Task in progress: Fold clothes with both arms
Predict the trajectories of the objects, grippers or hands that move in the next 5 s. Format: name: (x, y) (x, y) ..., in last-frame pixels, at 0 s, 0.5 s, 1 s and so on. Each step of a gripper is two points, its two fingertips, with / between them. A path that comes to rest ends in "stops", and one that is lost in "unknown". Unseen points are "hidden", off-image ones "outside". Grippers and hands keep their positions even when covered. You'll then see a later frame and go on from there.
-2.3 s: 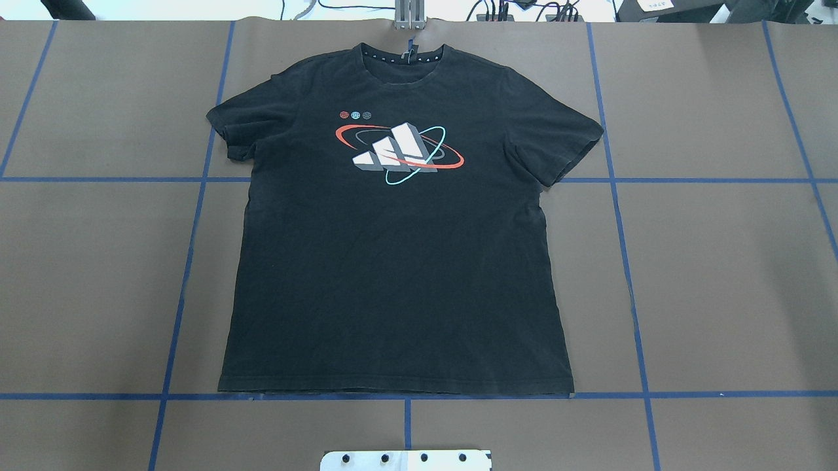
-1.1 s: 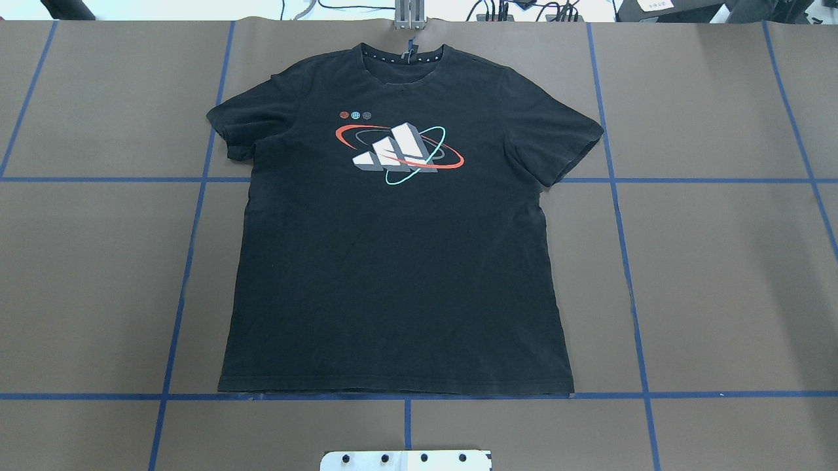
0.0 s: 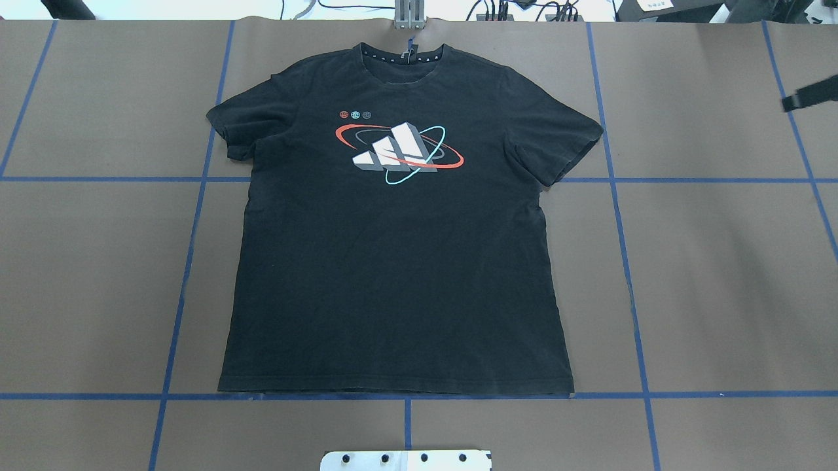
robot's left gripper: outside outside outside outside outside outside outside outside outside outside (30, 28)/(72, 59)
robot's right gripper: (770, 104)/(818, 91) (638, 104)/(682, 100) (594, 115)/(635, 112) (579, 128)/(612, 124) (583, 134)/(605, 130) (592, 130)/(593, 129) (564, 110)/(565, 110) (490, 111)/(491, 111) (456, 125)/(457, 125) (445, 125)/(459, 126) (452, 92)/(498, 96)

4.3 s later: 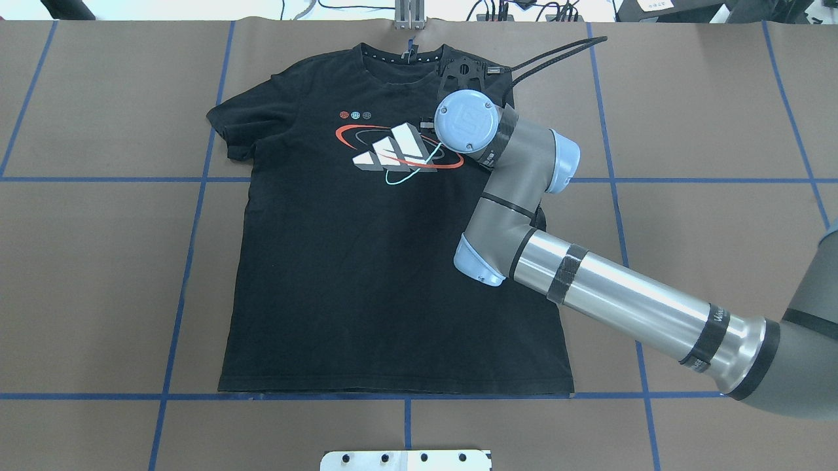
robot's left gripper: outside outside/(25, 66) (78, 37)/(121, 61) (150, 59)/(192, 69) (188, 94)/(226, 96) (198, 106)/(228, 107) (201, 109)/(224, 109) (204, 109)/(221, 110) (213, 109)/(214, 109) (224, 97)/(224, 97) (261, 75)/(261, 75)
robot's right gripper: (452, 129)/(453, 129) (441, 111)/(473, 116) (498, 78)/(548, 80) (604, 84)/(655, 81) (641, 93)/(691, 87) stops

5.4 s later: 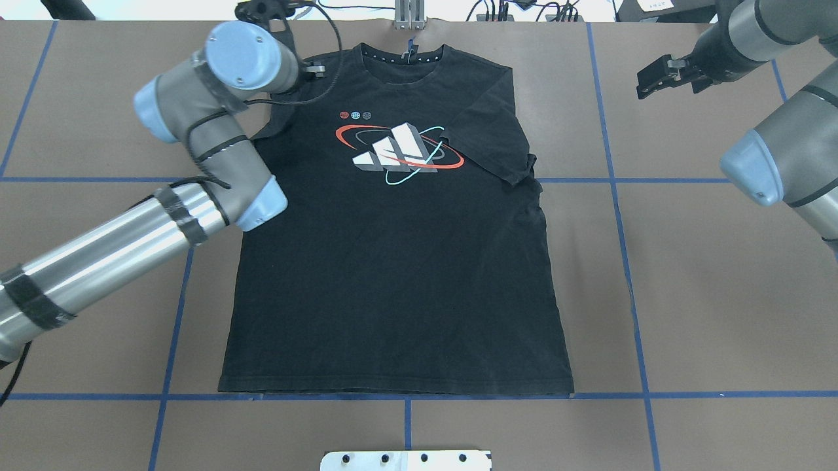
robot's left gripper: (302, 79)/(302, 79) (321, 77)/(321, 77) (314, 74)/(328, 73) (275, 89)/(322, 96) (232, 132)/(282, 143) (206, 234)/(255, 243) (195, 316)/(244, 322) (203, 365)/(248, 368) (220, 381)/(246, 382) stops
robot's right gripper: (640, 94)/(691, 88) (637, 96)/(687, 90) (632, 98)/(682, 93) (610, 104)/(663, 104) (574, 180)/(627, 184) (564, 280)/(619, 284) (565, 313)/(620, 316) stops

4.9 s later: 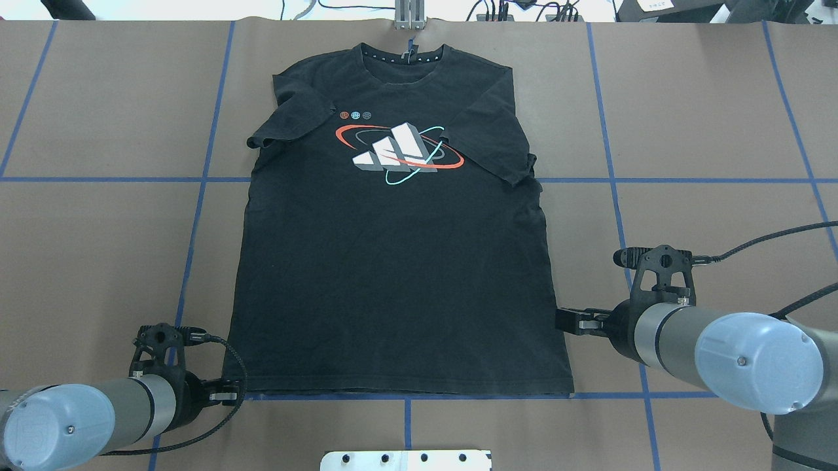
black printed t-shirt: (395, 226) (395, 226) (395, 226) (395, 226) (395, 226) (395, 226) (395, 226) (395, 226) (396, 227) (399, 260) (402, 293)
robot's left gripper: (218, 383)/(242, 384) (219, 383)/(234, 384) (226, 382)/(227, 382) (232, 381)/(232, 381) (234, 380)/(235, 380) (233, 374)/(234, 374) (233, 371)/(233, 371) (233, 371)/(233, 371) (234, 370)/(234, 370) (223, 390)/(224, 390) (181, 440)/(181, 440)
robot's right gripper: (564, 315)/(619, 317) (563, 315)/(618, 318) (563, 318)/(618, 320) (565, 328)/(620, 329) (557, 348)/(608, 350) (557, 375)/(591, 376) (559, 386)/(584, 387) (563, 389)/(578, 390) (569, 385)/(569, 385) (580, 397)/(581, 397) outside

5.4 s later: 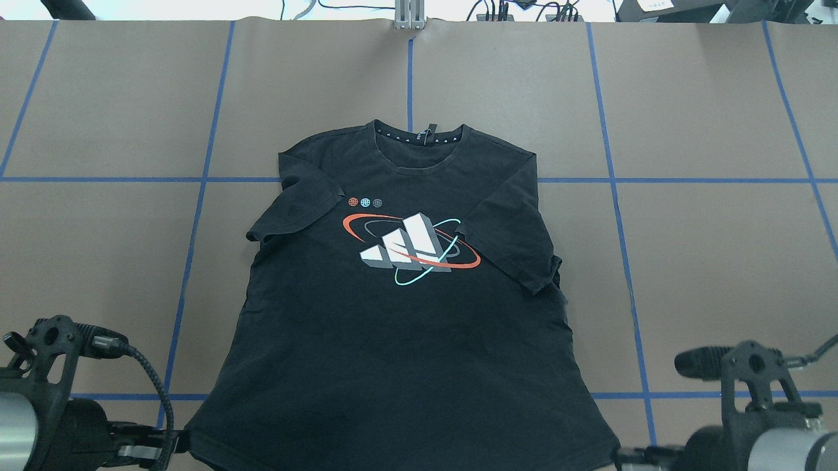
black printed t-shirt: (405, 317) (405, 274) (405, 234) (405, 221) stops
robot's left gripper: (188, 435)/(188, 435) (245, 319)/(245, 319) (237, 197)/(237, 197) (237, 133)/(238, 133) (259, 123)/(259, 123) (262, 129)/(262, 129) (263, 128)/(263, 128) (264, 128)/(264, 128) (261, 125)/(268, 126) (244, 121)/(284, 129) (217, 154)/(262, 165)
robot's right gripper: (613, 452)/(614, 452) (572, 309)/(573, 309) (573, 212)/(573, 212) (572, 156)/(572, 156) (557, 147)/(557, 147) (551, 149)/(552, 149) (559, 142)/(560, 142) (566, 140)/(566, 140) (567, 143)/(571, 143) (556, 135)/(585, 140) (546, 134)/(597, 141)

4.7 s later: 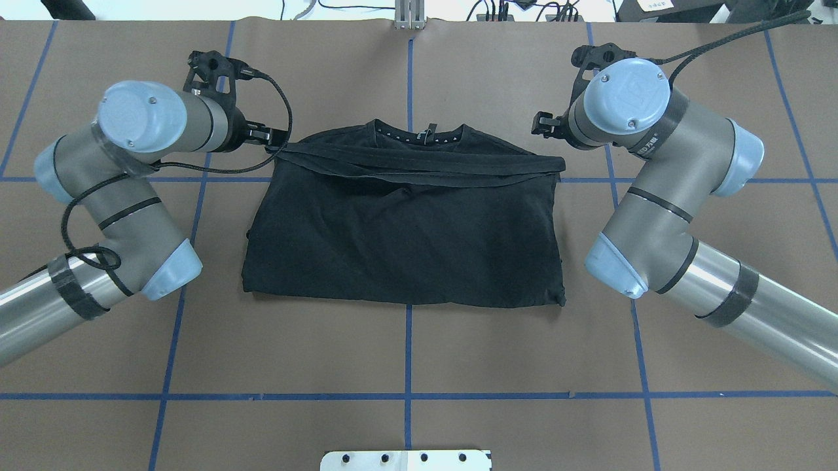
black printed t-shirt: (405, 221) (405, 221) (405, 221) (405, 221) (405, 221) (386, 222) (349, 199) (326, 177) (319, 169) stops
robot's left gripper: (235, 127)/(280, 137) (210, 177)/(255, 189) (228, 255)/(269, 264) (243, 275)/(272, 280) (259, 279)/(260, 279) (222, 258)/(223, 258) (193, 140)/(193, 141) (199, 64)/(200, 64) (137, 30)/(164, 46) (109, 30)/(152, 55) (112, 32)/(154, 57)
robot's right gripper: (550, 134)/(591, 140) (546, 135)/(597, 142) (545, 136)/(596, 143) (544, 137)/(595, 144) (543, 138)/(594, 145) (539, 142)/(590, 149) (533, 148)/(583, 154) (526, 151)/(576, 158) (498, 158)/(548, 167) (436, 159)/(480, 175) (412, 191)/(450, 204)

